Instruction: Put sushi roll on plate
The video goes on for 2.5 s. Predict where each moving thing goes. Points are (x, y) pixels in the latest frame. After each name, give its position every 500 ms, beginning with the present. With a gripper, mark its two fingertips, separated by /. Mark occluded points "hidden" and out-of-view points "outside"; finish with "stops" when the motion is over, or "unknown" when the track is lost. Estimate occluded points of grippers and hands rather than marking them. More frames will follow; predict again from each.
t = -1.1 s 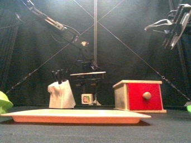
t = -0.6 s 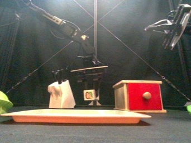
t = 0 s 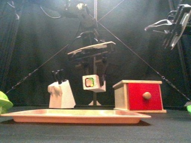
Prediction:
toy sushi roll: (94, 84) (84, 88) (80, 97) (80, 101) (80, 104) (80, 107)
left gripper: (89, 88)/(102, 86) (77, 93)/(96, 91) (70, 102)/(93, 101) (69, 103)/(95, 101) (69, 104)/(97, 101) (69, 104)/(99, 102)

